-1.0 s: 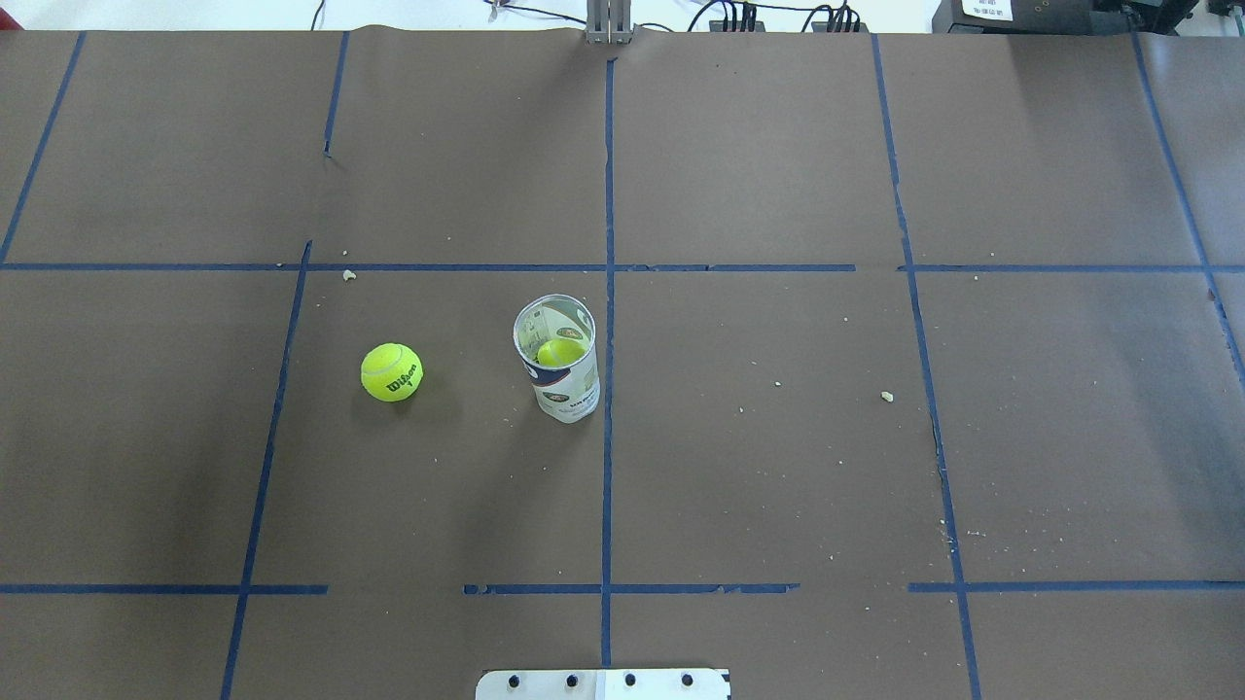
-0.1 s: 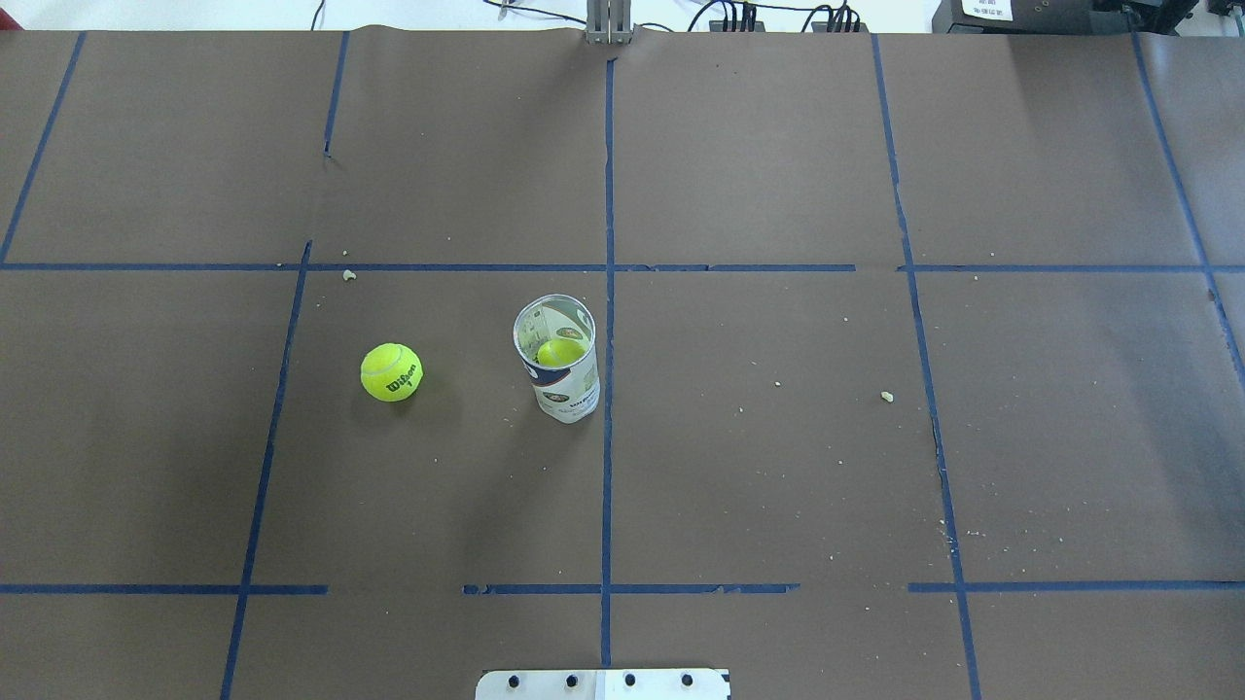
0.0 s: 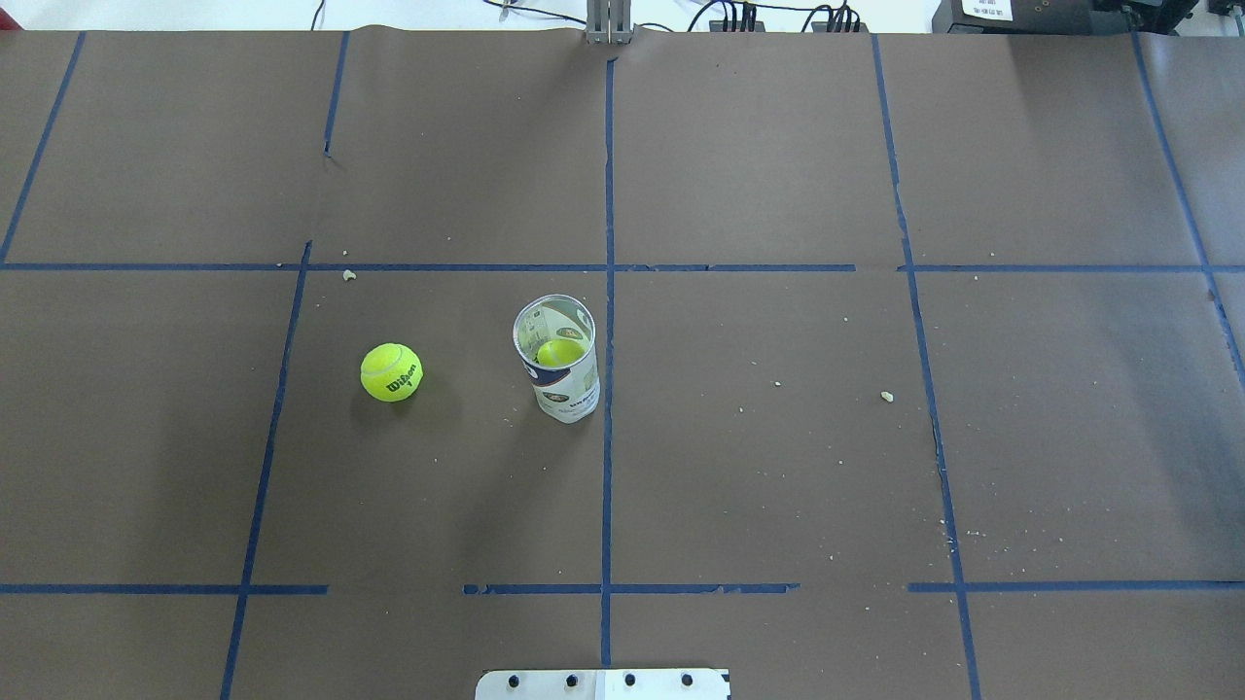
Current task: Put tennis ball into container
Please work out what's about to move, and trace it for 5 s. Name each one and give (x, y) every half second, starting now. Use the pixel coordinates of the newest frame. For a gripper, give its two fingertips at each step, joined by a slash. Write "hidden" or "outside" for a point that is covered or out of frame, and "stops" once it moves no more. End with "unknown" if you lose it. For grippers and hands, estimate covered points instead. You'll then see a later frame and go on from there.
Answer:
yellow Wilson tennis ball: (391, 371) (391, 371) (391, 371) (391, 371) (391, 371) (391, 371) (391, 371) (389, 368) (382, 349) (366, 296) (428, 264)
robot's left gripper: outside outside/(69, 176) (172, 246)/(257, 247) (298, 315)/(376, 316) (351, 356)/(423, 353) (352, 364)/(424, 362) (354, 371)/(422, 369) (370, 377)/(419, 376) (359, 355)/(410, 354) (329, 291)/(391, 292) (407, 270)/(475, 263)

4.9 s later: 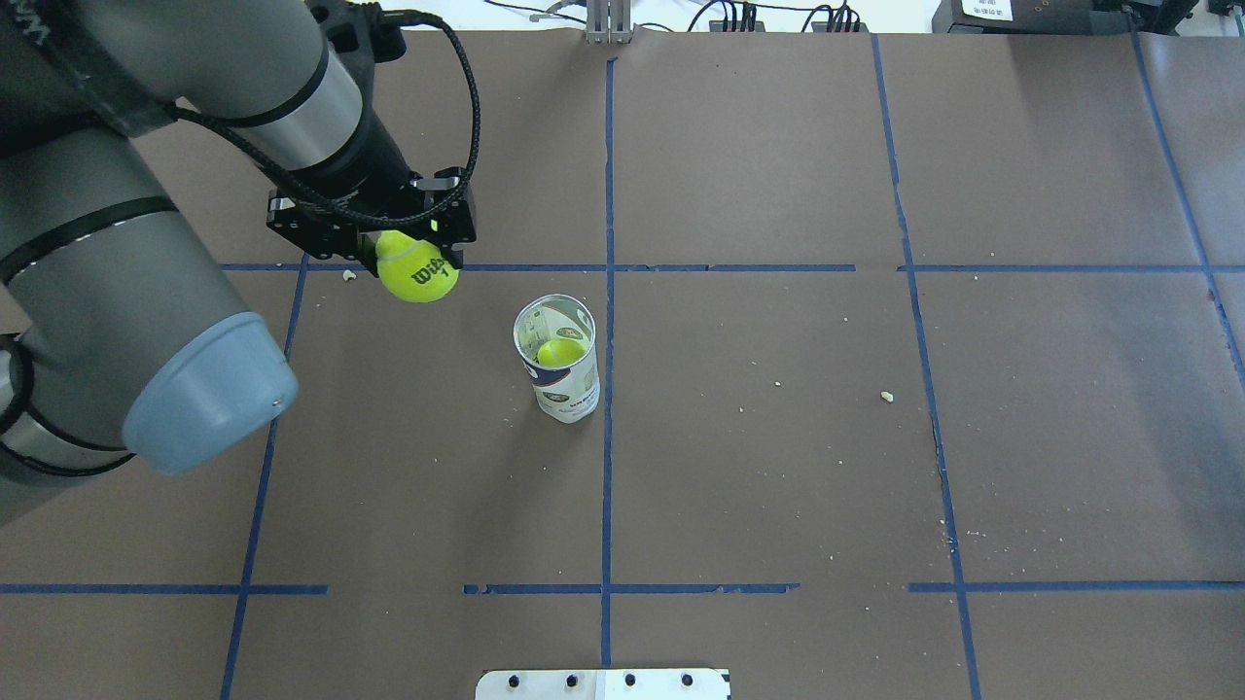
yellow Wilson tennis ball: (416, 262) (510, 275) (549, 291) (552, 316) (556, 335) stops
robot's left gripper: (390, 271)/(458, 265) (503, 285)/(570, 275) (520, 301)/(585, 292) (515, 311)/(580, 303) (494, 310)/(592, 298) (401, 252)/(497, 250) (115, 144)/(203, 158) outside outside outside outside

